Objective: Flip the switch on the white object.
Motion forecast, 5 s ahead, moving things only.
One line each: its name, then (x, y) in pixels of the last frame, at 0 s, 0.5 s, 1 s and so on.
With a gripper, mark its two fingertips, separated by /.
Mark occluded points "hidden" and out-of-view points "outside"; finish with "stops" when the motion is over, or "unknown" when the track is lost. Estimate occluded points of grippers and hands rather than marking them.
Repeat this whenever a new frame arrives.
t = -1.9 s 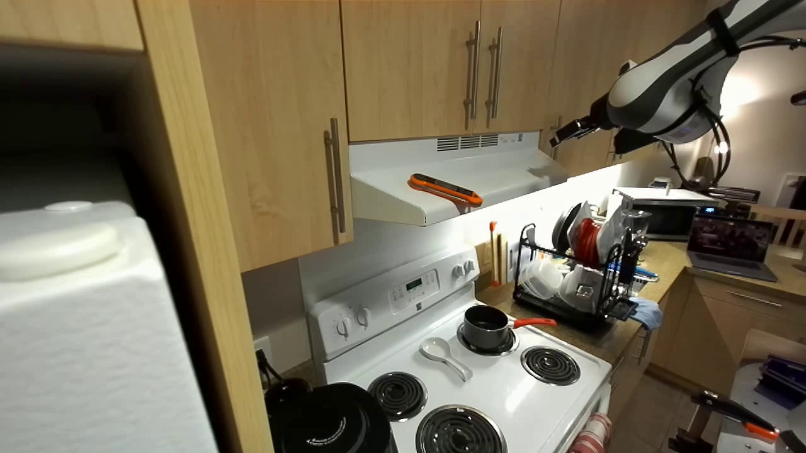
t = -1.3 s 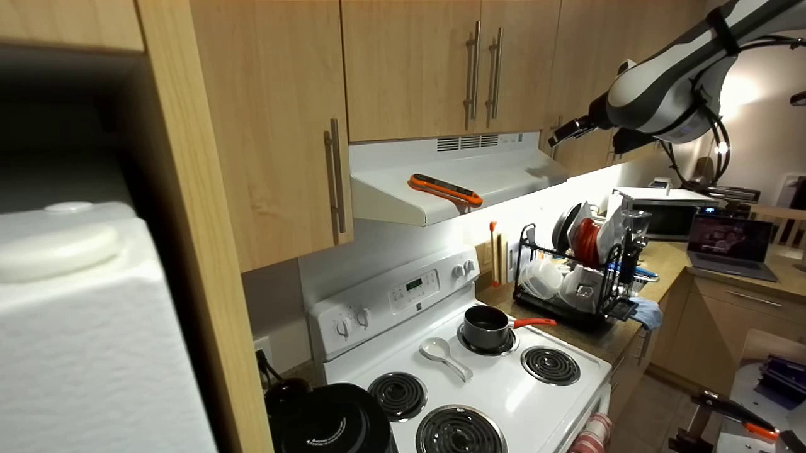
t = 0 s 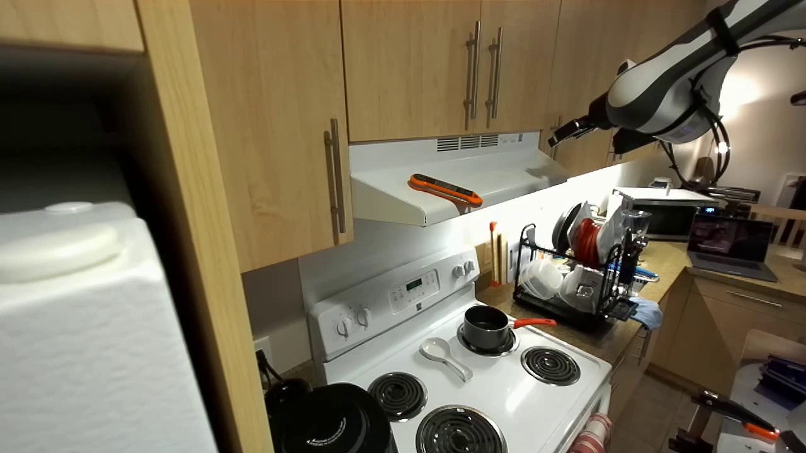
gripper: (574, 136)/(551, 143) (571, 140)/(548, 147) (567, 135)/(543, 141) (545, 143)/(522, 145) (535, 135)/(511, 134) (536, 137)/(513, 137) (528, 139)/(515, 139) (519, 136)/(518, 136) (518, 136)/(517, 136) (519, 138)/(519, 138) (512, 139)/(512, 139)

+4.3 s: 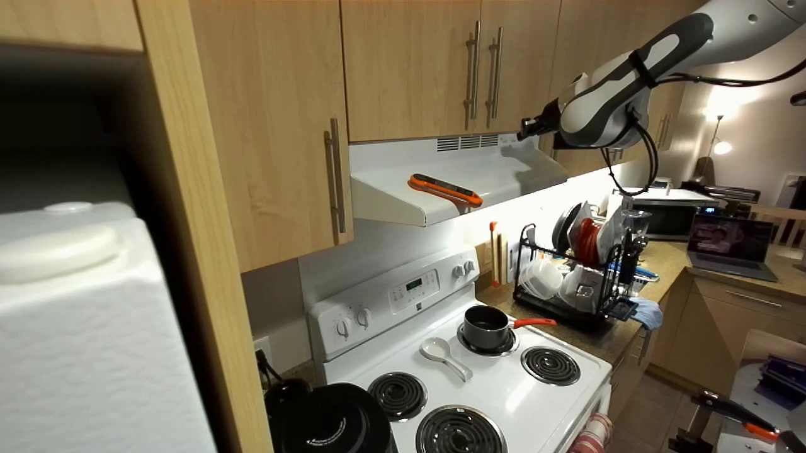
gripper: (519, 137)/(519, 137) (517, 139)/(517, 139) (507, 140)/(506, 140) (506, 140)/(506, 140) (506, 140)/(506, 140) (507, 139)/(504, 140) (511, 142)/(500, 142) (545, 133)/(525, 135) (549, 129)/(529, 133) (530, 130)/(512, 134) (519, 144)/(502, 145)

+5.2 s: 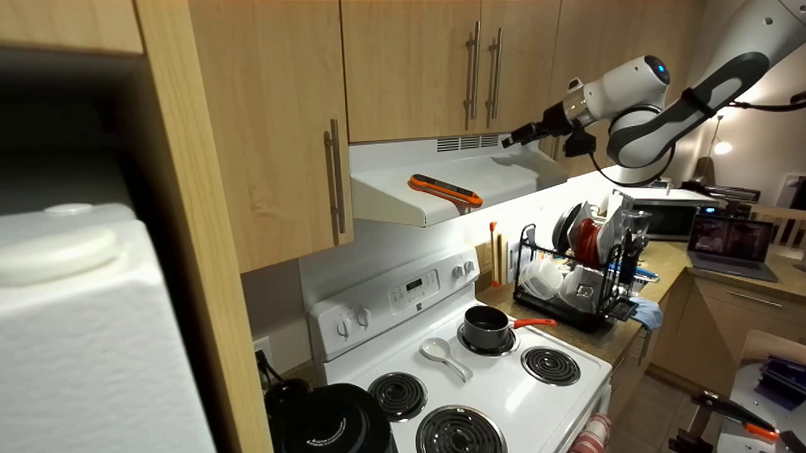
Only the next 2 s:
gripper: (521, 142)/(505, 144) (528, 141)/(513, 144) (537, 141)/(524, 144) (542, 142)/(531, 146) (545, 154)/(533, 159)

